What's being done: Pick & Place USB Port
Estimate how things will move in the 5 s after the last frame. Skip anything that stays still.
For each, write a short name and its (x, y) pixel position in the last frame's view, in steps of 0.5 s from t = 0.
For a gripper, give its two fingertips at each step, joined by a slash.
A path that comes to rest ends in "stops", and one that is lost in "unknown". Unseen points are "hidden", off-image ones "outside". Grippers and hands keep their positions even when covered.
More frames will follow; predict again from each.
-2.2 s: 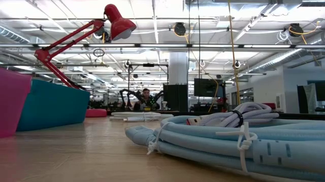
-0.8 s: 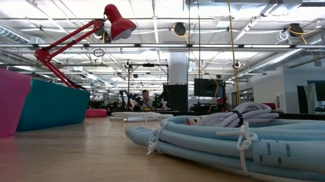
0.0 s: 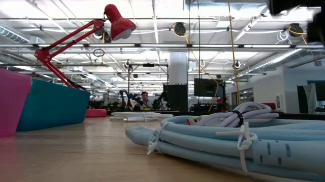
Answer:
robot's right gripper: outside (309, 108)/(312, 117) (301, 119)/(306, 128) (301, 126)/(305, 134) (261, 83)/(261, 84) outside outside outside outside outside outside

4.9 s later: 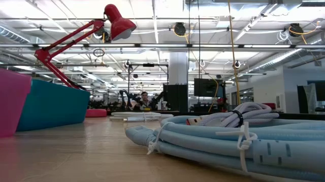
white coiled cable: (141, 116) (141, 116) (141, 116) (141, 116) (141, 116) (141, 116) (141, 116) (141, 116) (141, 116) (149, 81) (169, 9)
robot's left gripper: outside outside outside outside outside outside (103, 36)/(109, 32) (147, 89)/(151, 85) (149, 109)/(154, 110) (146, 115)/(148, 115) outside
robot's right gripper: outside outside outside (238, 19)/(239, 36) (211, 83)/(212, 90) (174, 78)/(176, 81) (182, 41)/(183, 49) outside outside outside outside

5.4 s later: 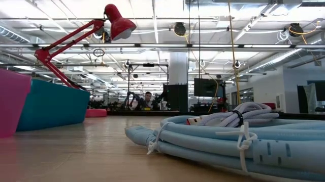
robot's left gripper: outside outside outside outside outside outside outside outside outside outside (38, 17)/(43, 14)

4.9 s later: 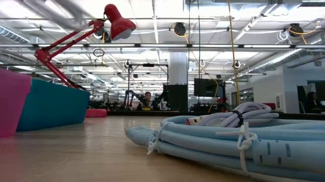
white coiled cable: (57, 11) (40, 59) hidden hidden hidden hidden hidden hidden hidden hidden hidden
robot's left gripper: (47, 1)/outside (36, 59)/(40, 55) (2, 88)/(9, 85) outside/(1, 98) (30, 72)/(44, 63) (72, 15)/(77, 4) (74, 16)/(79, 4) (81, 16)/(85, 1) (85, 14)/outside (87, 9)/outside outside

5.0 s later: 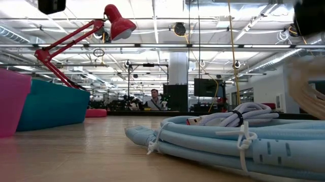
beige coiled cable: (311, 87) hidden hidden hidden hidden hidden hidden hidden hidden hidden (46, 29)
robot's left gripper: outside (110, 6)/outside outside outside outside outside outside outside outside outside (56, 7)/(56, 7)

